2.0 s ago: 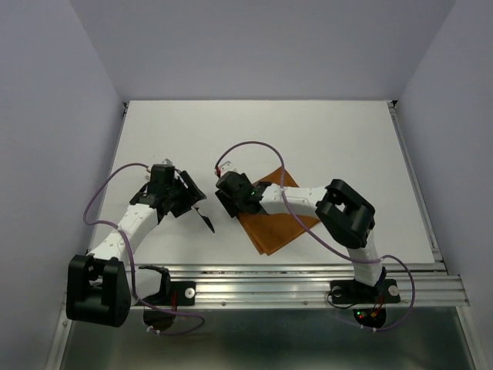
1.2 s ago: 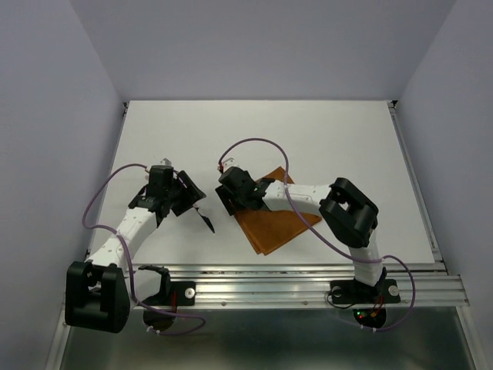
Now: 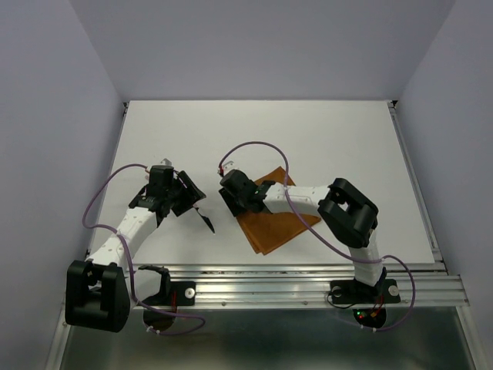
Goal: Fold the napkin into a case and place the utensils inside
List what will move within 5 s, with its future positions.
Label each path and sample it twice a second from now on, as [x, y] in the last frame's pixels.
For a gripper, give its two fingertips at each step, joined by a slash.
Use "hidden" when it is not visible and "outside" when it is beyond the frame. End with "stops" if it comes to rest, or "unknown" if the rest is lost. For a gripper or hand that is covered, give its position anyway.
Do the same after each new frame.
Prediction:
robot's left gripper: [192, 204]/[204, 195] [195, 207]/[209, 196] [216, 206]/[231, 193] [221, 206]/[234, 193] [218, 212]/[231, 198] [228, 213]/[236, 204] [237, 209]/[237, 209] [234, 211]/[234, 211] [233, 211]/[233, 211] [233, 212]/[233, 212] [234, 205]/[234, 205]
robot's right gripper: [235, 206]/[244, 199] [235, 206]/[235, 206] [236, 213]/[236, 213] [236, 215]/[236, 215] [238, 216]/[238, 216] [238, 214]/[238, 214] [237, 214]/[244, 210] [254, 244]/[264, 237] [262, 260]/[273, 252] [266, 253]/[266, 253] [270, 246]/[270, 246]

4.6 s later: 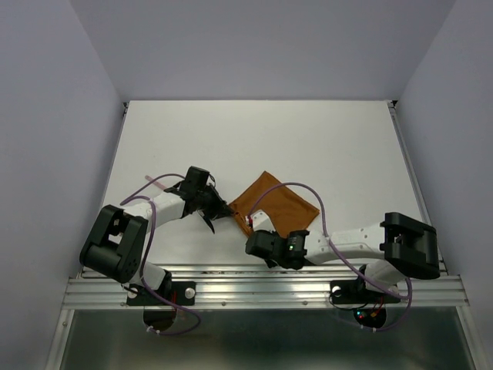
robot's left gripper: [233, 212]/[233, 212] [235, 205]/[235, 205] [235, 207]/[235, 207] [236, 204]/[236, 204] [236, 205]/[236, 205] [236, 205]/[236, 205] [237, 206]/[237, 206] [236, 208]/[236, 208] [236, 208]/[236, 208] [232, 212]/[243, 204] [231, 208]/[245, 197]
robot's right gripper: [268, 252]/[268, 252] [270, 245]/[270, 245] [269, 248]/[269, 248] [266, 248]/[266, 248] [266, 240]/[275, 238] [241, 221]/[254, 214] [236, 216]/[251, 206] [236, 220]/[249, 210] [238, 212]/[243, 209] [237, 215]/[237, 215] [239, 215]/[239, 215]

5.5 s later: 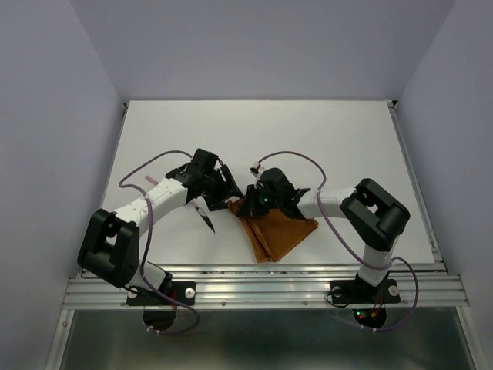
robot's left gripper: [228, 206]/[243, 196] [221, 220]/[239, 210] [223, 217]/[235, 207] [226, 211]/[236, 202] [230, 204]/[241, 196] [234, 203]/[244, 195] stops
robot's right gripper: [236, 216]/[236, 216] [235, 215]/[235, 215] [235, 217]/[235, 217] [239, 216]/[239, 216] [240, 216]/[240, 216] [241, 215]/[241, 215] [242, 208]/[250, 211] [257, 219]/[269, 216] [257, 256]/[267, 249] [264, 254]/[266, 254] [270, 246]/[270, 246]

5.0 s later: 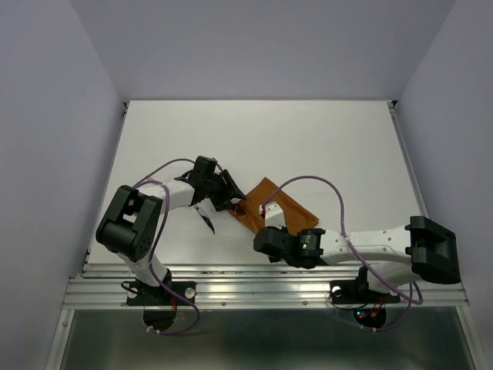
robot's right gripper: [270, 246]/[270, 246] [282, 244]/[285, 244] [279, 238]/[287, 238] [251, 248]/[257, 246] [274, 246]/[279, 245] [290, 239]/[298, 237] [276, 220]/[292, 218] [246, 206]/[260, 203] [246, 214]/[258, 210] [243, 218]/[253, 215] [247, 219]/[247, 219]

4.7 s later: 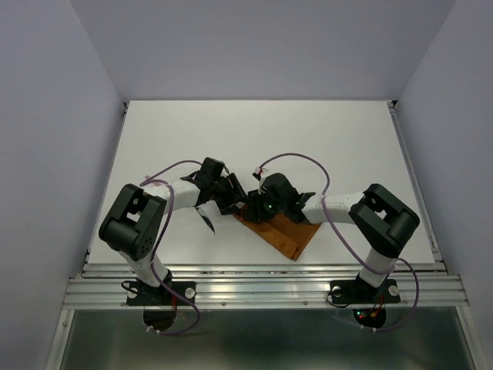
robot's left gripper: [240, 210]/[251, 202] [239, 211]/[251, 203] [249, 197]/[253, 193] [255, 200]/[255, 200] [254, 206]/[254, 206] [254, 206]/[254, 206] [254, 205]/[254, 205] [243, 178]/[243, 178] [231, 220]/[231, 220] [238, 226]/[238, 226] [245, 217]/[245, 217]
robot's right gripper: [243, 219]/[250, 216] [249, 219]/[249, 219] [249, 220]/[249, 220] [249, 220]/[249, 220] [252, 213]/[252, 213] stops

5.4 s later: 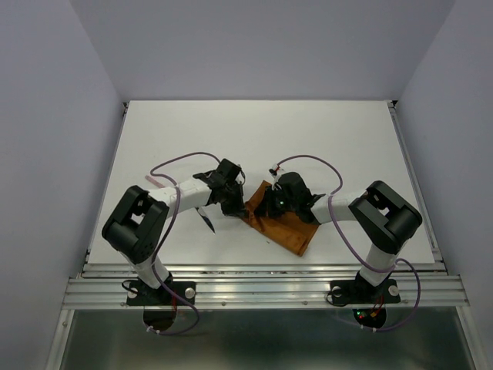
robot's left gripper: [247, 215]/[247, 215] [250, 211]/[250, 211] [255, 211]/[255, 211] [259, 210]/[259, 210] stops
robot's right gripper: [254, 212]/[254, 212] [254, 212]/[254, 212] [254, 208]/[267, 206] [298, 222]/[298, 222] [311, 245]/[311, 245] [276, 243]/[276, 243] [291, 252]/[291, 252] [303, 249]/[303, 249] [307, 243]/[307, 243] [300, 237]/[300, 237] [285, 233]/[285, 233]

